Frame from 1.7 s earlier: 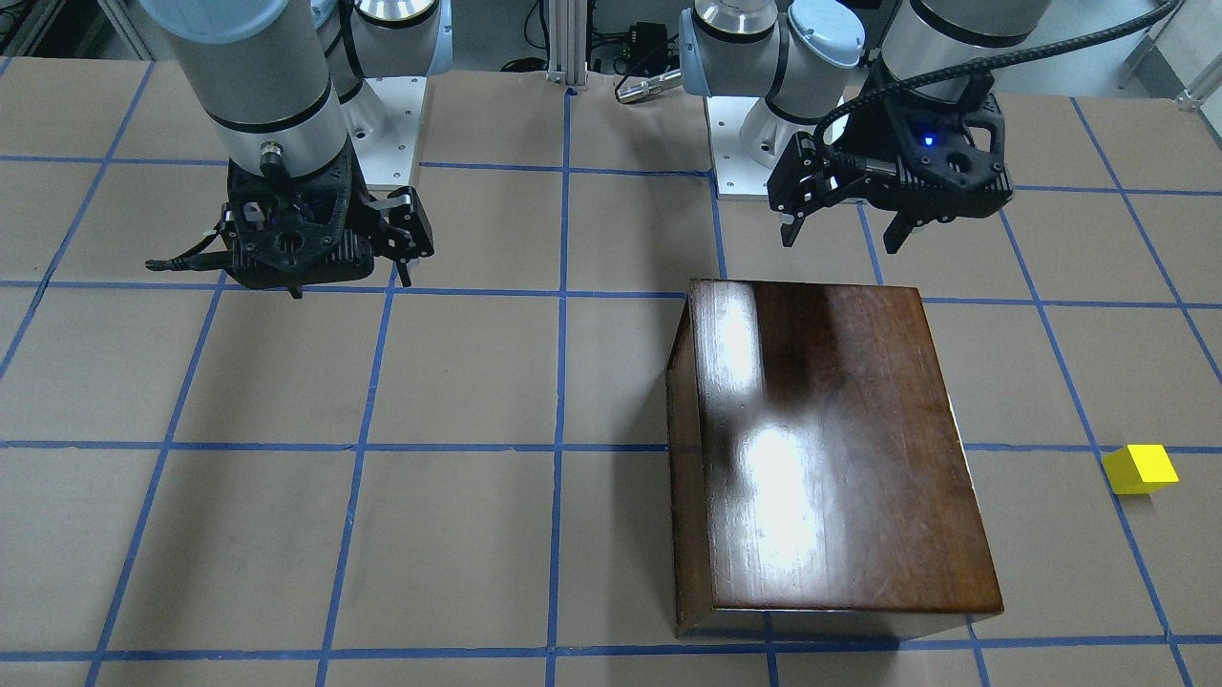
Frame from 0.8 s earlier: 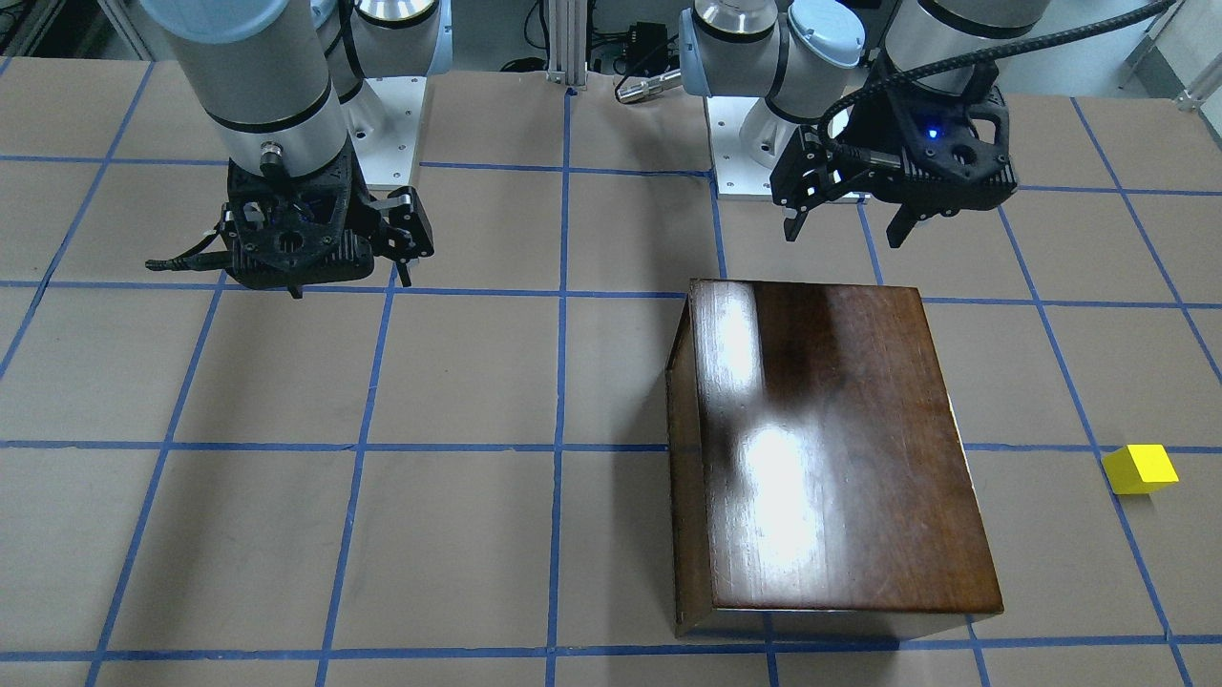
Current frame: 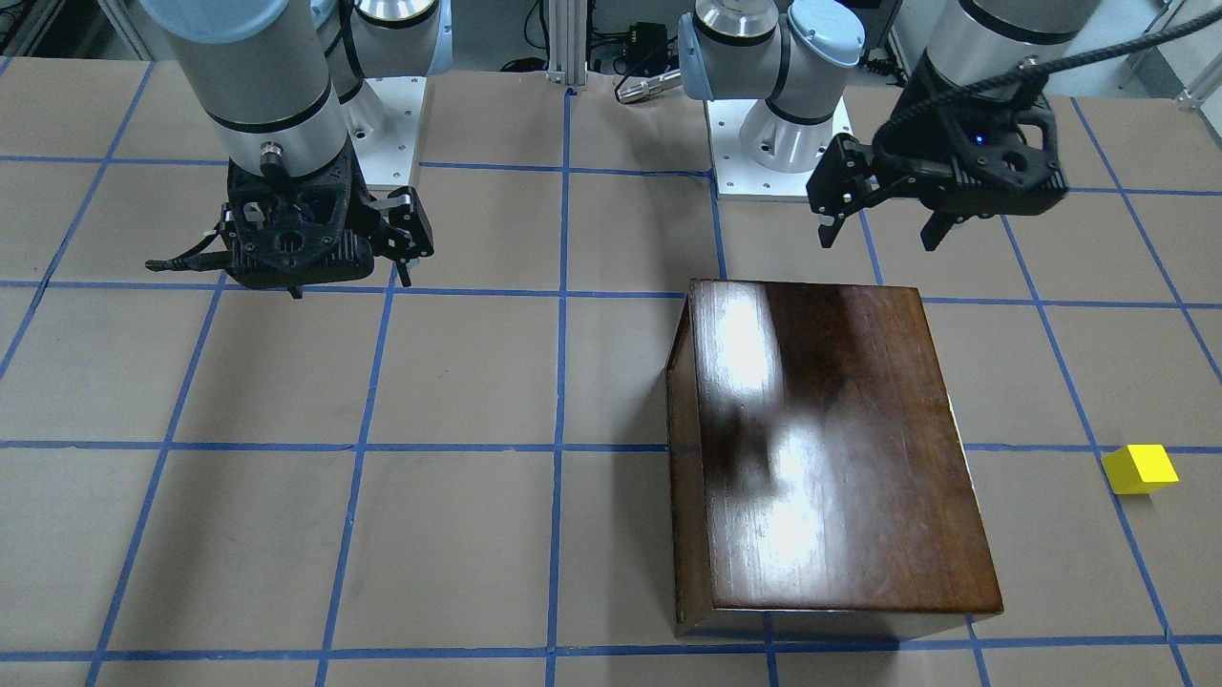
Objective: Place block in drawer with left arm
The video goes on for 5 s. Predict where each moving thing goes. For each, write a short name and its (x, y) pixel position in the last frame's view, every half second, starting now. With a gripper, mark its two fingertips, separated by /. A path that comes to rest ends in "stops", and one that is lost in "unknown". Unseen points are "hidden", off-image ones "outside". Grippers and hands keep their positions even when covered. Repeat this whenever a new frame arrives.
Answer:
robot's left gripper: (925, 244)/(832, 241) (1048, 234)/(962, 241) (1152, 220)/(1080, 235) (1185, 272)/(1118, 278) (1170, 370)/(1113, 366) (1100, 441)/(1044, 429) (1037, 467)/(984, 450) (1009, 476)/(960, 459) (992, 482)/(944, 466) (994, 487)/(946, 471) (1046, 472)/(995, 457)

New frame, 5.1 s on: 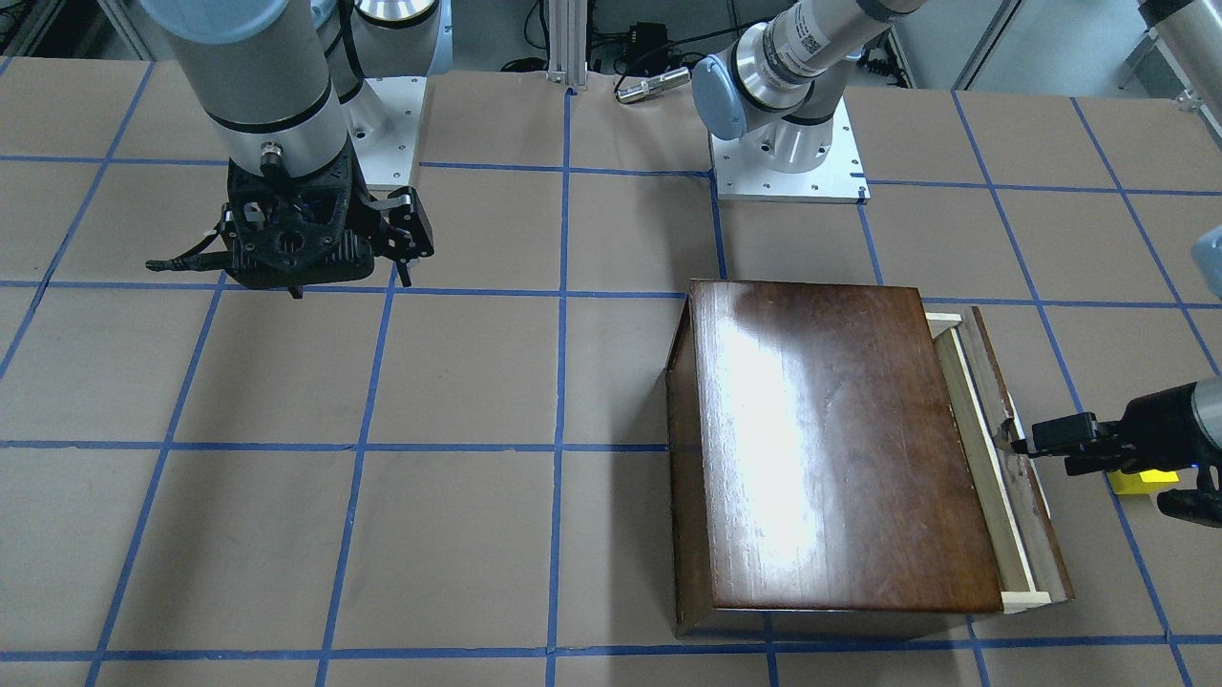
wooden drawer with pale interior: (960, 460) (972, 461) (984, 461) stops
robot's left gripper: (1059, 468)/(1007, 454) (1102, 450)/(1053, 439) (1121, 443)/(1071, 431) (1161, 405)/(1102, 393) (1186, 326)/(1119, 313) (1181, 257)/(1105, 246) (1093, 247)/(1008, 241) (973, 257)/(882, 255) (911, 275)/(818, 271) stops

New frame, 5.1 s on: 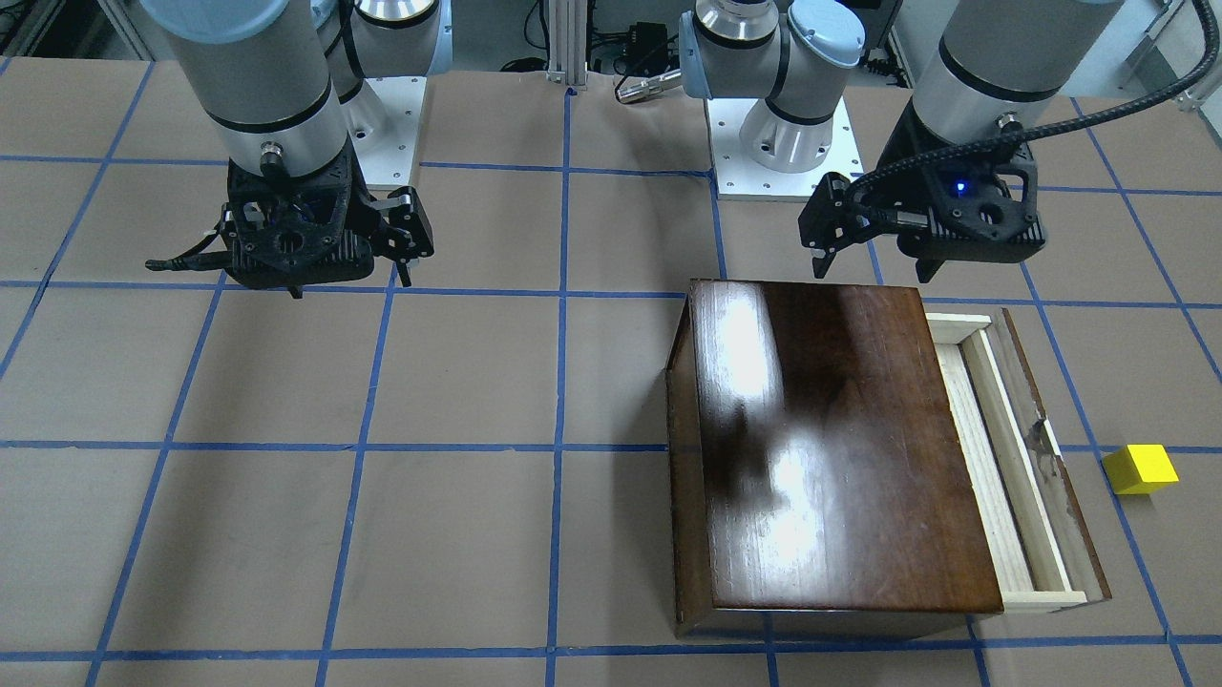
robot's left gripper: (915, 275)/(821, 270) (1029, 274)/(934, 262) (1173, 267)/(1082, 244) outside/(1158, 281) outside/(1207, 332) outside/(1210, 384) (1208, 481)/(1173, 414) (1168, 487)/(1140, 423) (1154, 493)/(1129, 429) (1149, 497)/(1125, 436) (1141, 487)/(1127, 451)

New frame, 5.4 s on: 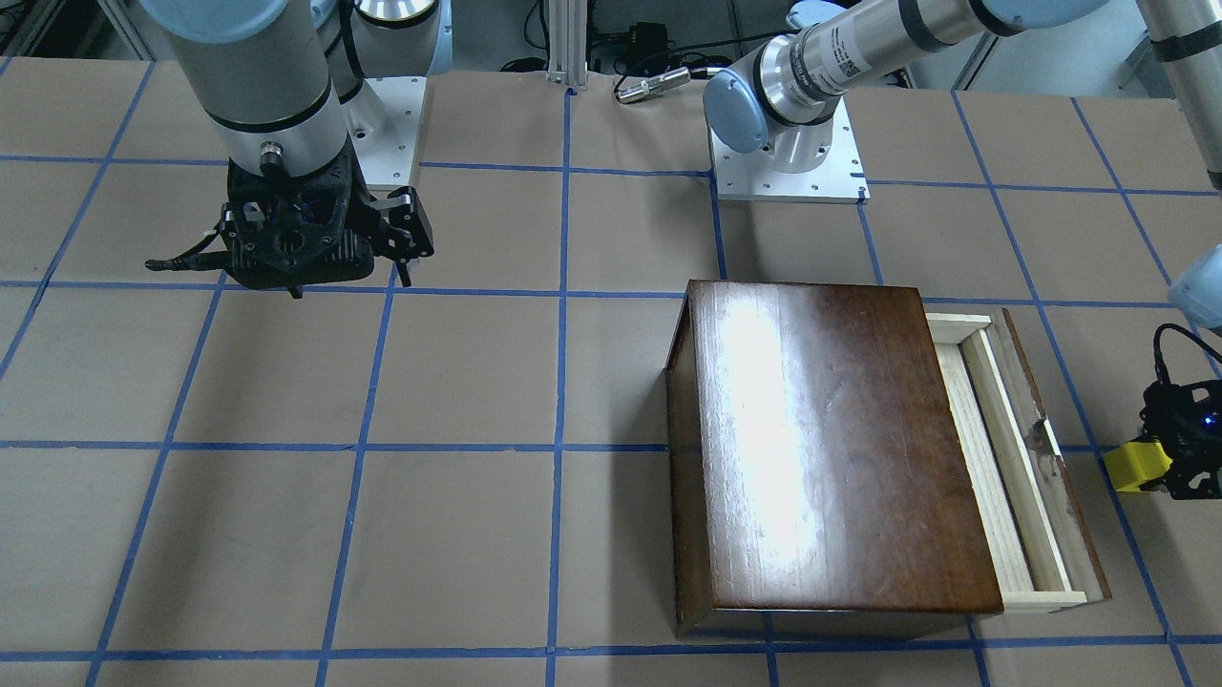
yellow block: (1138, 468) (1136, 469) (1157, 455) (1181, 440) (1174, 403) (1084, 429) (1018, 460) (999, 479) stops
robot's left gripper: (1142, 487)/(1128, 451) (1140, 490)/(1126, 453) (1144, 490)/(1130, 453) (1185, 463)/(1167, 424) (1197, 422)/(1174, 378) (1079, 452)/(1061, 403) (1014, 493)/(1000, 447) (1001, 508)/(986, 455) (1029, 468)/(1002, 387) (1041, 342)/(998, 261) (1006, 282)/(929, 223)

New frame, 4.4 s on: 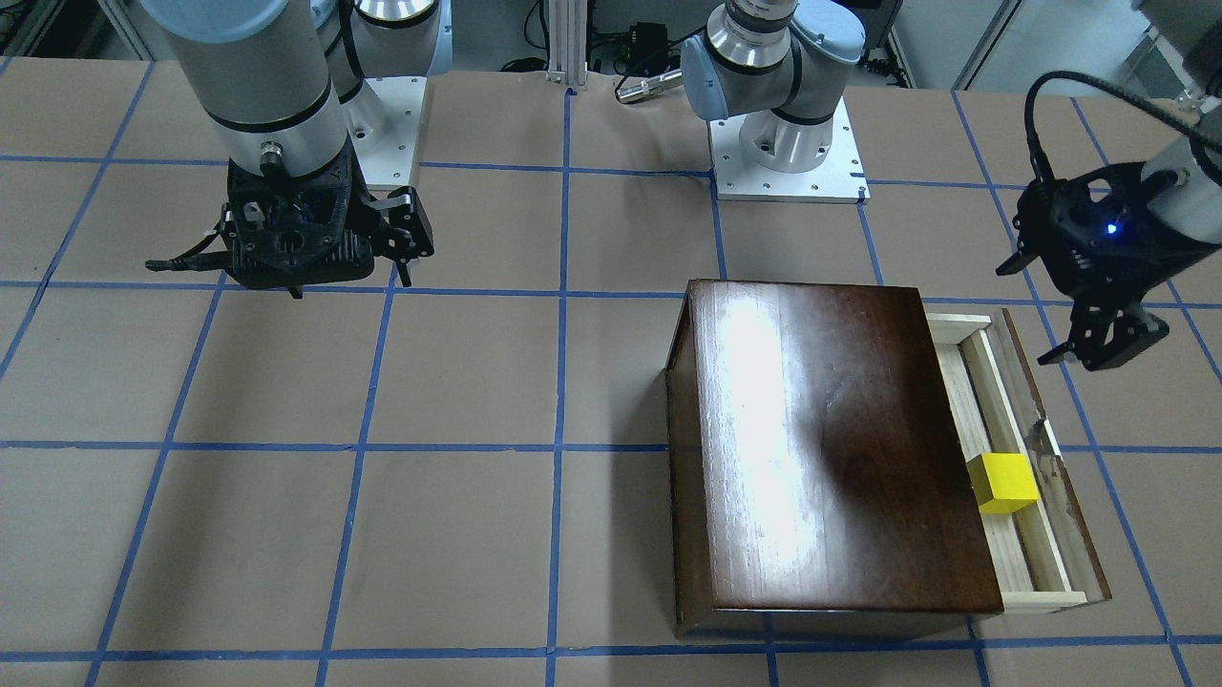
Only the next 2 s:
robot's left gripper: (1041, 357)/(1002, 276) (1015, 286)/(942, 222) (937, 276)/(844, 248) (866, 268)/(771, 259) (855, 266)/(760, 258)

